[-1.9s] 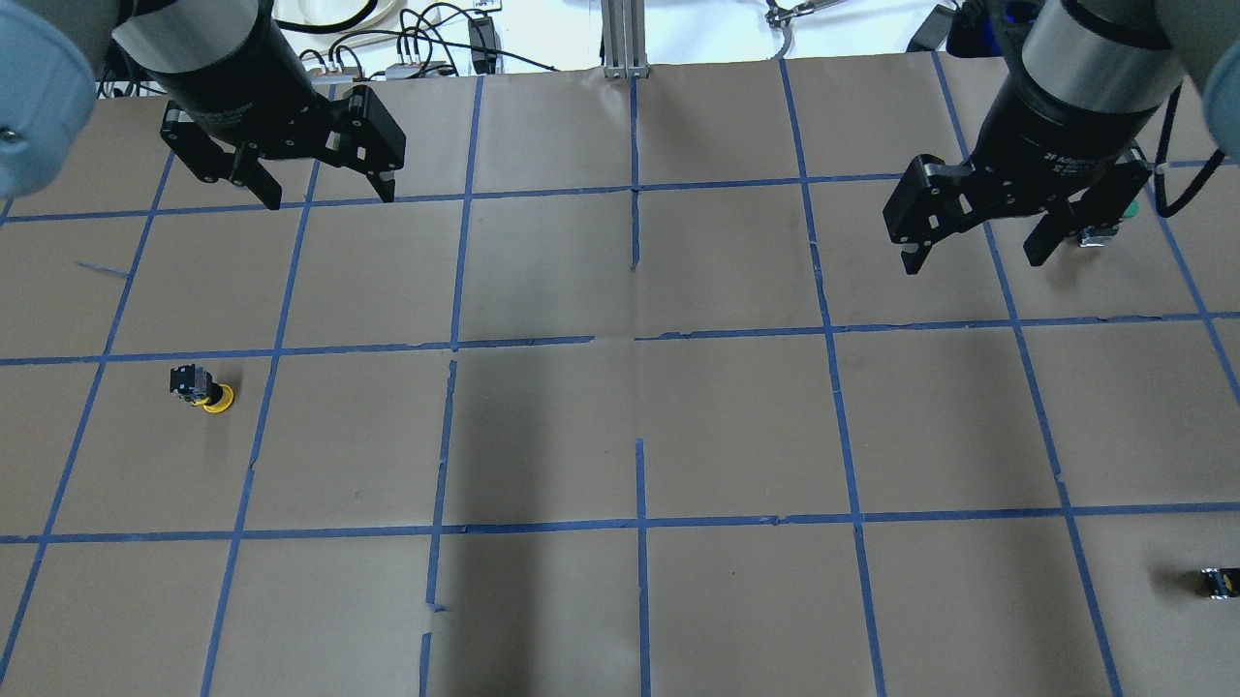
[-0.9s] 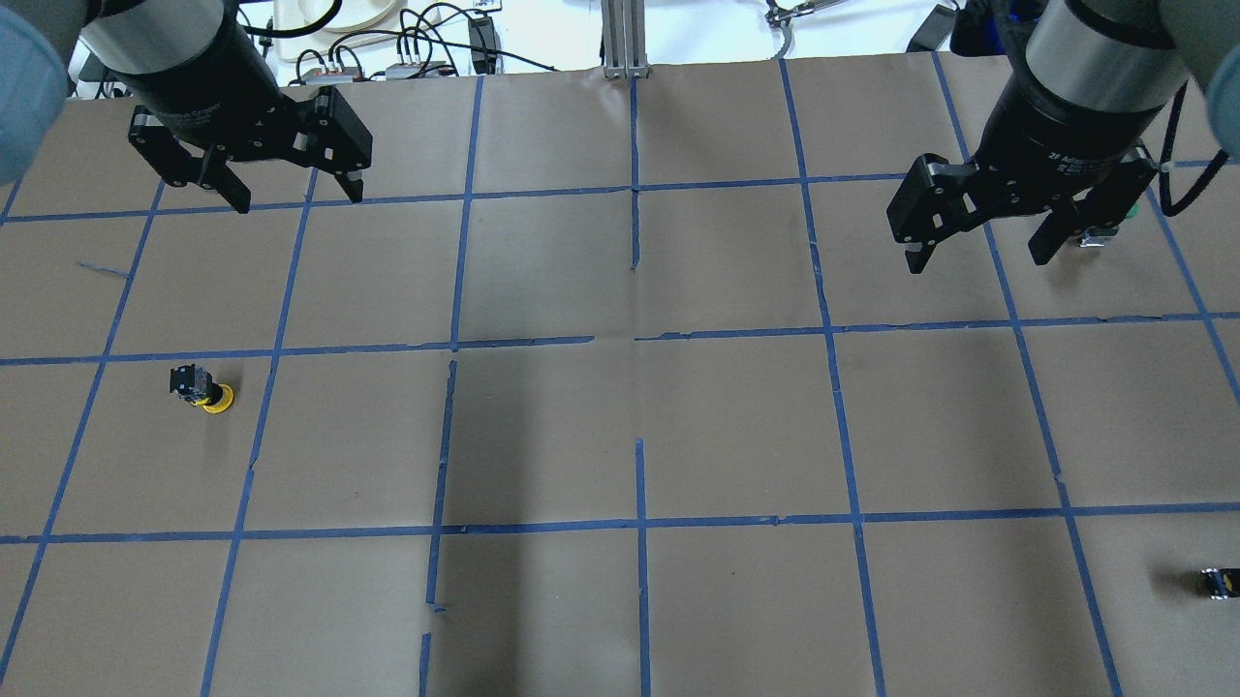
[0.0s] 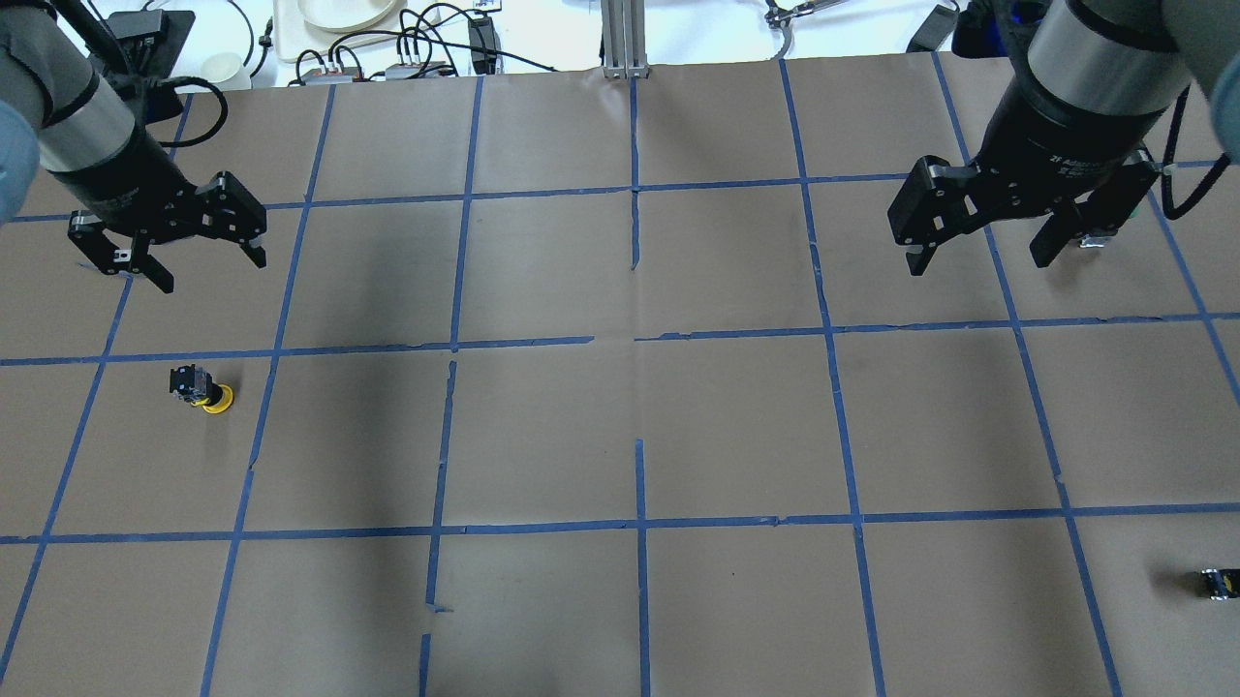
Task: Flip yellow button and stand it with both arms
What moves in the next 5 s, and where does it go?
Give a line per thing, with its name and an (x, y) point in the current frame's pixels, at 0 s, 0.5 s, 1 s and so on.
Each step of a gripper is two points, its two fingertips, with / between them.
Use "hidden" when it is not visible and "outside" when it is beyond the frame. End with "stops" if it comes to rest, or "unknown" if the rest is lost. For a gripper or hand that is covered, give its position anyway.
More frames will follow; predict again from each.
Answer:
yellow push button: (201, 389) (201, 389) (201, 389) (202, 390) (210, 384) (316, 344) (430, 306) (558, 259) (637, 234) (673, 208) (699, 179)
robot's left gripper: (175, 301)/(255, 279) (150, 372)/(221, 349) (155, 393)/(221, 372) (172, 394)/(219, 379) (198, 375)/(222, 367) (297, 335)/(316, 322) (441, 305)/(456, 284) (557, 266)/(567, 238) (632, 242)/(636, 211) (667, 210)/(666, 178) (687, 179)/(682, 149)
robot's right gripper: (917, 264)/(1030, 258) (917, 264)/(1030, 258) (917, 264)/(1030, 258) (918, 264)/(1031, 259) (918, 264)/(1031, 258) (918, 263)/(1031, 258) (934, 245)/(1048, 250) (955, 212)/(1063, 257) (889, 160)/(959, 238) (832, 128)/(876, 215) (786, 109)/(815, 200)

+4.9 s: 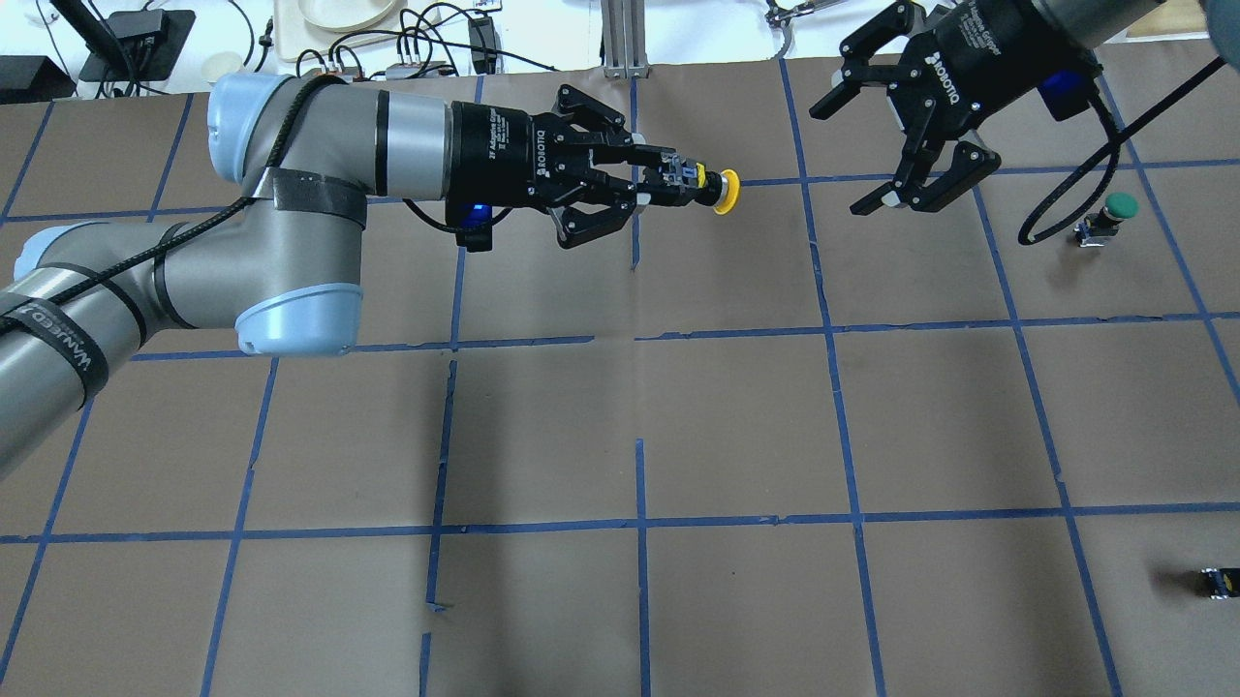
yellow push button: (694, 184) (721, 161) (741, 141) (745, 129) stops
robot's left gripper: (683, 182)/(678, 151) (712, 167)/(707, 138) (721, 140)/(714, 111) (722, 132)/(715, 103) (723, 126)/(716, 96) (723, 124)/(716, 94) (723, 124)/(716, 94) (723, 125)/(715, 95) (723, 125)/(715, 96) (719, 143)/(705, 81) (715, 146)/(698, 65)
robot's right gripper: (796, 111)/(827, 201) (767, 109)/(792, 201) (763, 118)/(785, 206) (761, 98)/(780, 186) (754, 89)/(770, 175) (752, 86)/(768, 172) (754, 88)/(767, 165) (750, 106)/(757, 149) stops

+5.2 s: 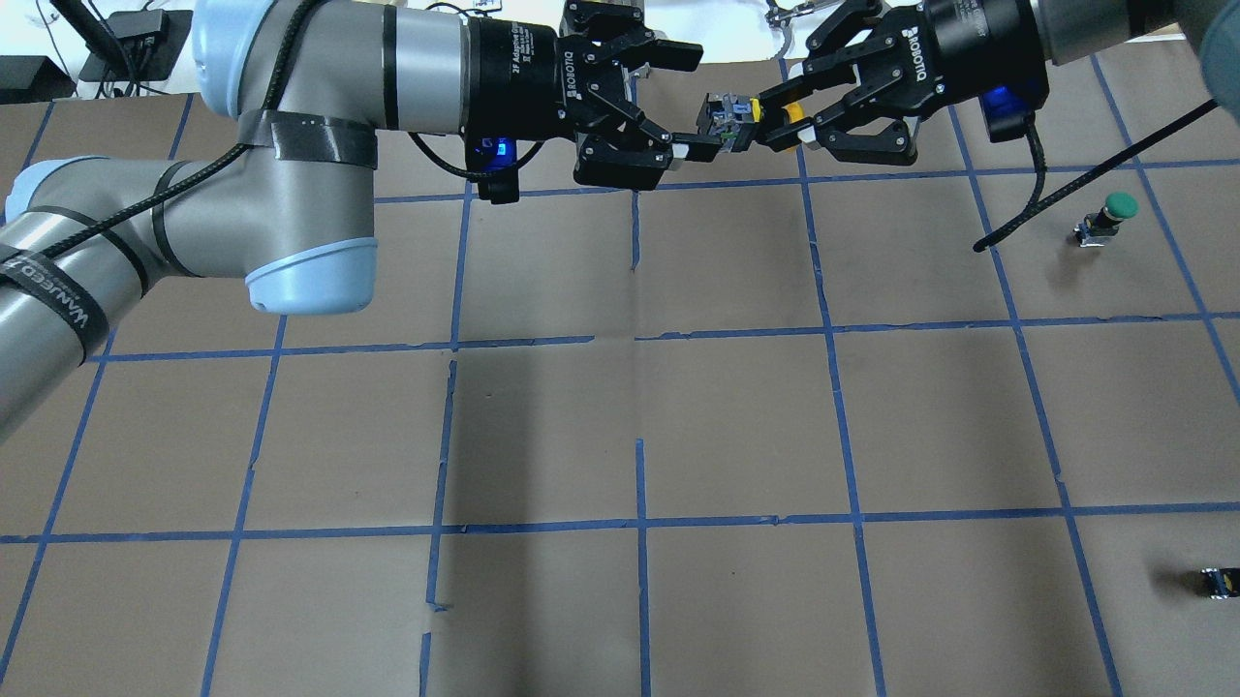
yellow push button: (754, 122) (805, 123) (885, 176) (1016, 221) (1100, 221) hidden hidden hidden hidden (1174, 346) (1166, 348)
robot's left gripper: (716, 144)/(699, 62) (710, 133)/(699, 45) (697, 148)/(691, 53) (682, 178)/(686, 76) (655, 238)/(688, 148) (537, 290)/(612, 219) (349, 298)/(449, 264) (260, 275)/(363, 265) (250, 279)/(354, 273) stops
robot's right gripper: (763, 106)/(768, 140) (811, 104)/(817, 139) (880, 167)/(897, 197) (1006, 203)/(1037, 219) (1108, 215)/(1143, 225) (1147, 256)/(1179, 269) (1162, 287)/(1190, 303) (1170, 325)/(1196, 342) (1173, 339)/(1196, 358) (1161, 336)/(1181, 355) (1158, 334)/(1180, 355)

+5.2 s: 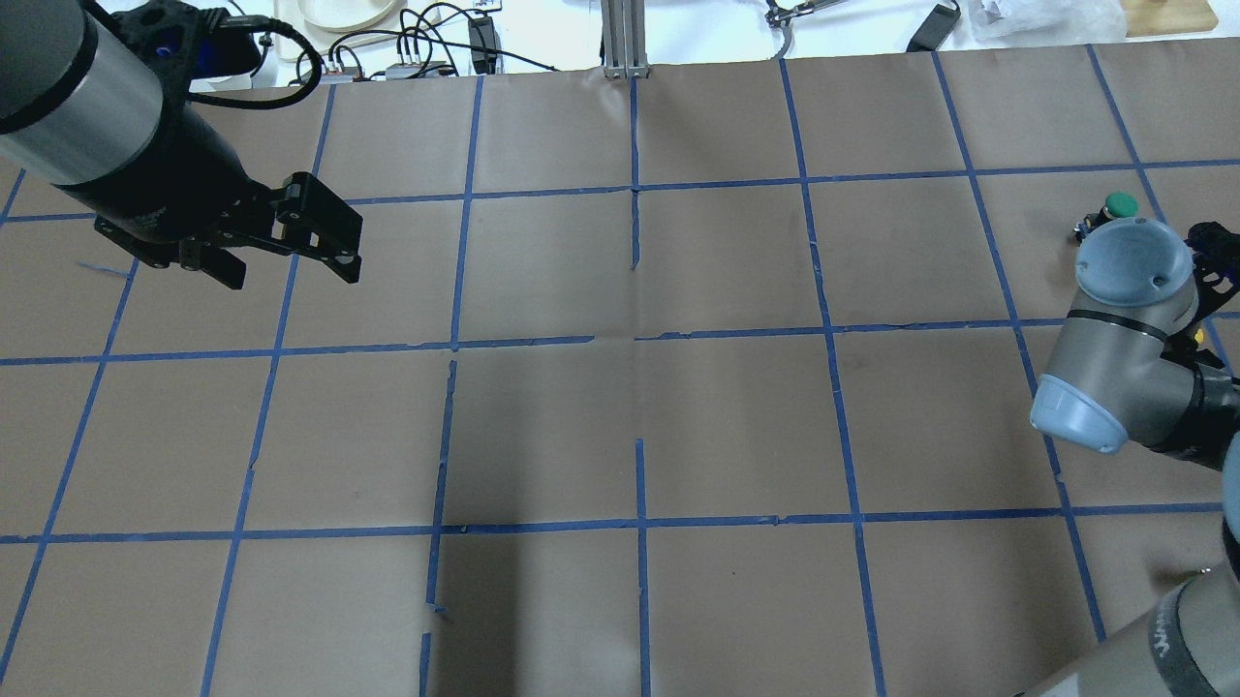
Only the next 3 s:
robot's right gripper: (1155, 332)/(1181, 357) (1145, 304)/(1206, 358) (1137, 263)/(1216, 309) (1090, 204)/(1186, 243) (1000, 178)/(1103, 208) (920, 212)/(1028, 225) (874, 262)/(981, 263)

